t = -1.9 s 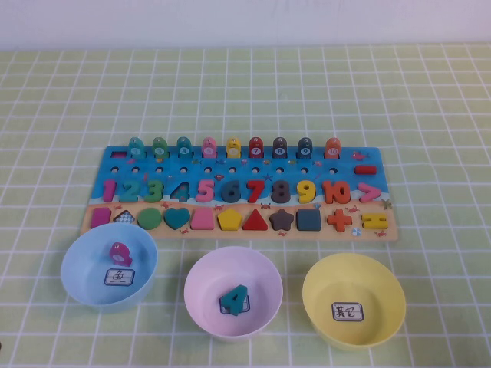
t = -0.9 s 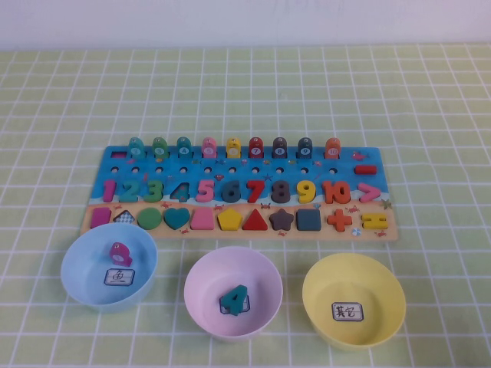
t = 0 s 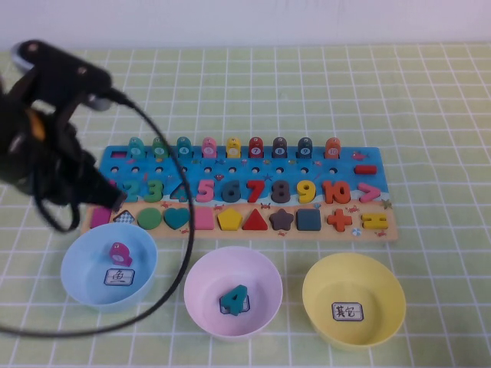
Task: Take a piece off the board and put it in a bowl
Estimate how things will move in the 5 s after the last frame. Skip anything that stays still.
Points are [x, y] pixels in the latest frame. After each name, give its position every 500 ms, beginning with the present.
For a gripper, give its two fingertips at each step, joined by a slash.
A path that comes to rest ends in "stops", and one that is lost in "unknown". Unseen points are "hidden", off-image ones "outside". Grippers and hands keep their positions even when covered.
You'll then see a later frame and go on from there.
robot's left gripper: [80, 186]/[80, 186] [144, 161]/[144, 161] [179, 205]/[183, 208] [184, 208]/[213, 219] [190, 215]/[220, 220] [194, 222]/[219, 227] [195, 221]/[216, 224] [197, 219]/[216, 222] [197, 218]/[217, 220] [199, 217]/[213, 219] [200, 217]/[212, 219]

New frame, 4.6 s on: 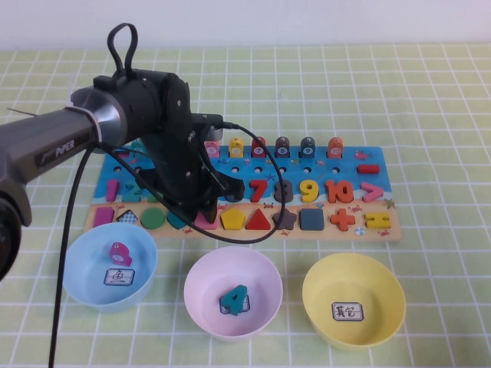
robot's left gripper: [200, 217]/[212, 219] [200, 217]/[212, 219] [198, 218]/[213, 221] [198, 213]/[221, 217] [194, 214]/[215, 225] [193, 198]/[201, 219] [202, 195]/[197, 217] [207, 188]/[203, 211] [208, 202]/[205, 223] [209, 199]/[205, 221] [210, 208]/[206, 229]

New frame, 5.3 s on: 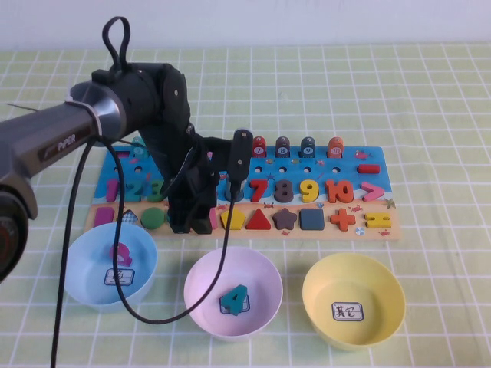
pink trapezoid block: [206, 219] [206, 219] [206, 219] [211, 173] [274, 186] [351, 214] [351, 246] [347, 277] [343, 301] stops
robot's left gripper: [211, 209]/[206, 230] [212, 213]/[208, 233] [211, 215]/[208, 232] [216, 168]/[215, 186] [260, 143]/[261, 162] [357, 201]/[355, 224] [347, 271]/[343, 294] [347, 289]/[341, 310] [350, 290]/[345, 311] [352, 282]/[348, 313] [346, 153]/[346, 154]

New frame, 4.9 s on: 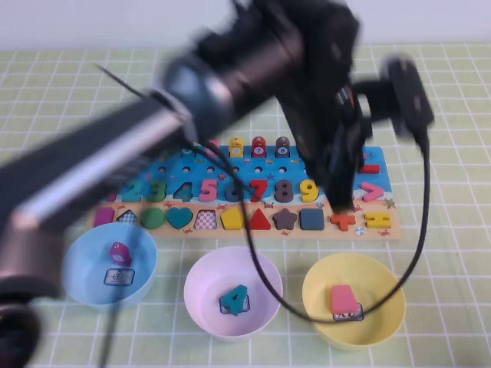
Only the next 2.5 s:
robot's left gripper: [343, 184]/[343, 185] [296, 133]/[296, 133] [168, 156]/[168, 156] [63, 231]/[63, 231] [12, 271]/[12, 271] outside

